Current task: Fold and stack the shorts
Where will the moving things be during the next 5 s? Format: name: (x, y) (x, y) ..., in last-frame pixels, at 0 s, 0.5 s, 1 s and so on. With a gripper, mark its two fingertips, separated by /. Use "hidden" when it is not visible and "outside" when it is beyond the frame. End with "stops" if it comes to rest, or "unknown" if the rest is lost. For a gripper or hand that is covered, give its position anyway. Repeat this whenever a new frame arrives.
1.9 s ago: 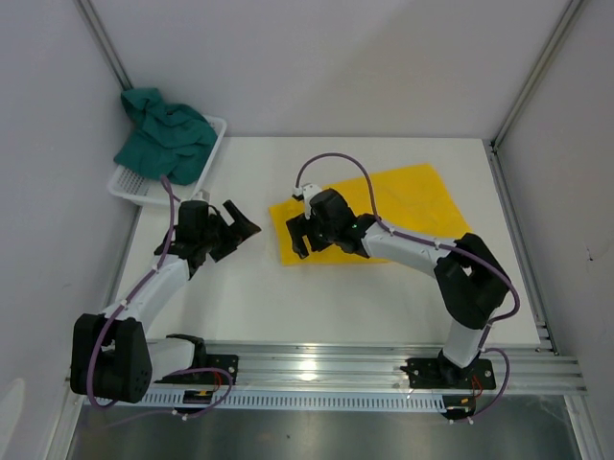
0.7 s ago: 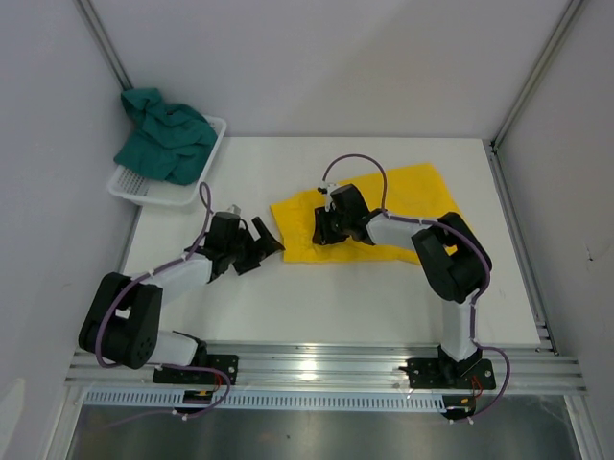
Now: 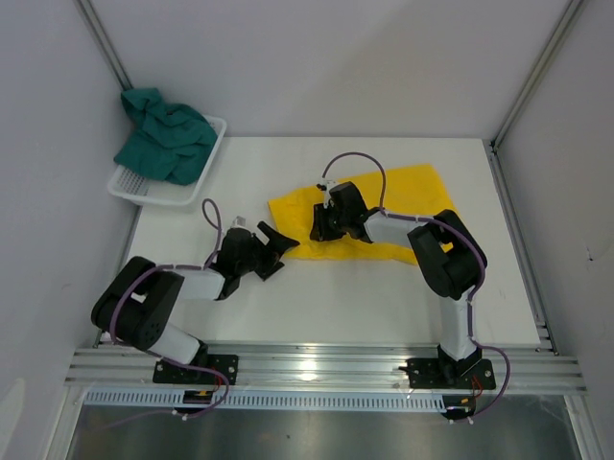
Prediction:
yellow shorts: (373, 215) (378, 223) (385, 242) (385, 249) (385, 249) (384, 249) (380, 251) (372, 253) (362, 248) (355, 245) (351, 243)
robot's left gripper: (283, 263)/(298, 243) (293, 248)/(301, 228) (289, 236)/(302, 217) (286, 232)/(293, 225) (288, 242)/(288, 241) (296, 254)/(297, 254) (292, 255)/(293, 255) (274, 248)/(275, 247) (267, 246)/(269, 245) (262, 233)/(264, 232) (261, 235)/(262, 234)
robot's right gripper: (311, 238)/(318, 236) (311, 238)/(318, 236) (308, 240)/(315, 237) (309, 241)/(314, 239) (309, 242)/(314, 241) (307, 246)/(321, 244) (320, 242)/(333, 242) (348, 220)/(348, 220) (346, 234)/(346, 234) (330, 224)/(330, 224) (343, 237)/(343, 237)

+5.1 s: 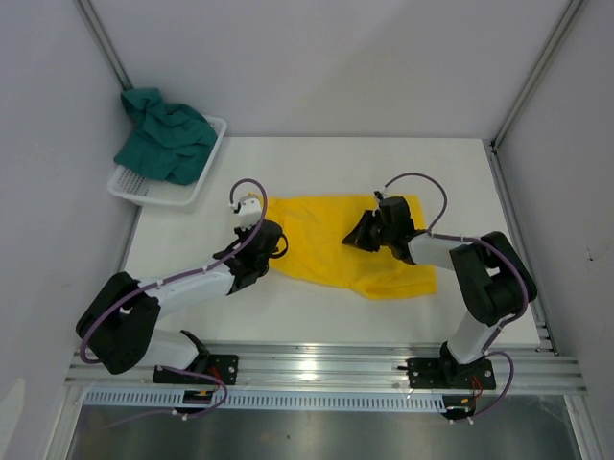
yellow shorts: (351, 243) (349, 243) (339, 236) (336, 234) (341, 235) (345, 235) (349, 235) (355, 233) (359, 235) (358, 235) (352, 234)
robot's left gripper: (261, 235)/(262, 234) (260, 231)/(261, 231) (264, 219)/(266, 219) (286, 214)/(288, 214) (310, 217)/(312, 217) (309, 214)/(311, 215) (326, 212)/(327, 212) (350, 219)/(351, 220) (375, 231)/(376, 231) (365, 228)/(389, 242) (360, 231)/(389, 254)
robot's right gripper: (343, 241)/(343, 241) (333, 265)/(333, 265) (323, 260)/(323, 260) (296, 258)/(296, 258) (296, 255)/(299, 256) (324, 225)/(330, 229) (388, 236)/(396, 240) (396, 252)/(401, 255) (395, 250)/(400, 252) (396, 248)/(400, 251) (396, 243)/(402, 247)

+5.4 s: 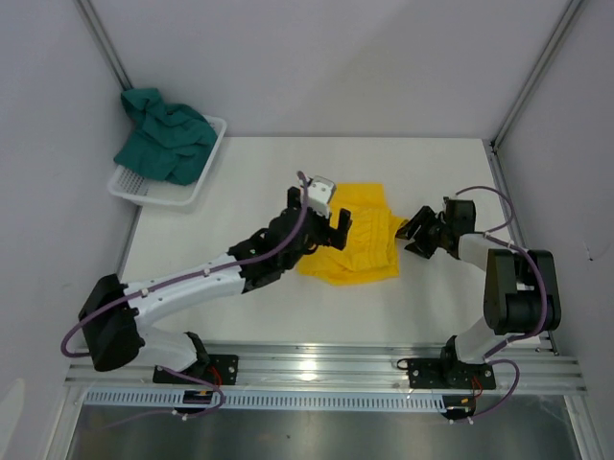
yellow shorts: (348, 233) (345, 232) (342, 231) (342, 231) (339, 229) (336, 225) (335, 224) (331, 224) (327, 223) stops
robot's left gripper: (319, 207)/(352, 222) (305, 215)/(336, 226) (299, 215)/(330, 225) (297, 216)/(329, 227) (297, 216)/(328, 228) (290, 217)/(322, 227) stops
robot's right gripper: (394, 234)/(405, 246) (391, 228)/(401, 241) (383, 226)/(397, 241) (379, 232)/(392, 245) (374, 228)/(379, 231) (371, 221)/(372, 221) (363, 219)/(379, 223) (363, 221)/(368, 223) (354, 214)/(368, 214) (361, 213)/(379, 216) (358, 215)/(373, 222)

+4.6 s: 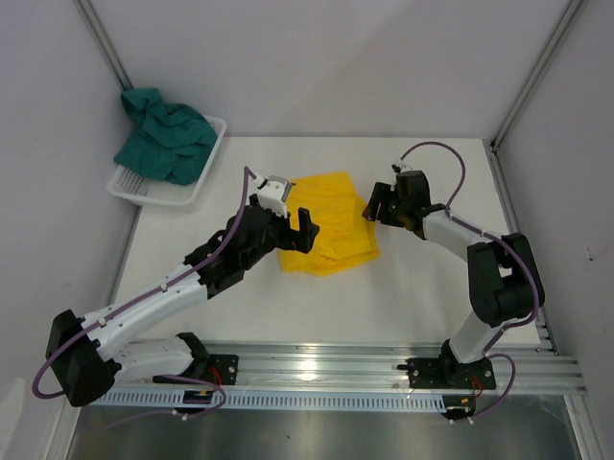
yellow shorts: (326, 223) (325, 223) (324, 222) (321, 222) (322, 222) (316, 220) (304, 224) (295, 224) (300, 222) (307, 220) (304, 219)
robot's left gripper: (286, 217)/(317, 226) (287, 217)/(318, 227) (288, 218)/(319, 228) (288, 218)/(319, 229) (284, 219)/(316, 229) (278, 224)/(310, 233) (276, 223)/(308, 232) (277, 224)/(309, 233) (267, 220)/(299, 225) (256, 193)/(286, 193) (282, 183)/(306, 192)
robot's right gripper: (363, 214)/(381, 218) (357, 215)/(373, 223) (357, 215)/(369, 222) (353, 222)/(358, 225) (353, 212)/(355, 212) (345, 207)/(346, 208) (321, 188)/(322, 189) (320, 217)/(321, 217) (317, 210)/(332, 213) (334, 211)/(358, 217) (315, 251)/(341, 265)

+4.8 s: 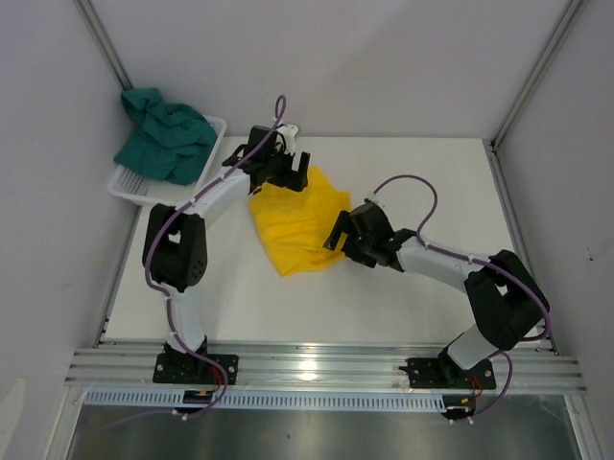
yellow shorts: (304, 219) (304, 219) (304, 216) (317, 213) (329, 212) (329, 214) (328, 216) (328, 217) stops
robot's left gripper: (280, 176)/(306, 184) (283, 186)/(306, 195) (280, 192)/(304, 199) (270, 195)/(296, 199) (291, 180)/(313, 185) (300, 197)/(317, 202) (315, 205)/(315, 205) (293, 213)/(293, 213) (293, 205)/(306, 205) (310, 194)/(326, 196) (314, 204)/(325, 205)
robot's right gripper: (326, 244)/(353, 256) (313, 243)/(334, 263) (322, 249)/(322, 249) (374, 234)/(375, 234) (371, 226)/(372, 226) (370, 226)/(371, 226) (372, 226)/(372, 226) (372, 226)/(372, 226) (372, 227)/(377, 228) stops

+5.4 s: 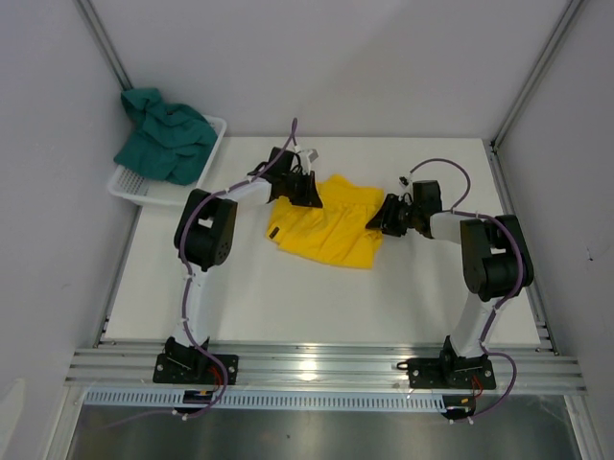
robot's left gripper: (322, 207)/(323, 207) (317, 204)/(317, 204) (315, 204)/(315, 204) (315, 204)/(315, 204) (314, 204)/(314, 204) (300, 196)/(300, 196) (296, 192)/(296, 192) (299, 191)/(299, 191) (297, 191)/(297, 191) (295, 196)/(295, 196) (278, 193)/(302, 192)
robot's right gripper: (367, 226)/(374, 229) (372, 228)/(378, 232) (372, 226)/(376, 229) (377, 229)/(381, 231) (374, 231)/(374, 231) (375, 232)/(375, 232) (374, 231)/(375, 232) (380, 214)/(384, 216) (342, 209)/(342, 209) (348, 223)/(348, 223) (352, 200)/(362, 206)

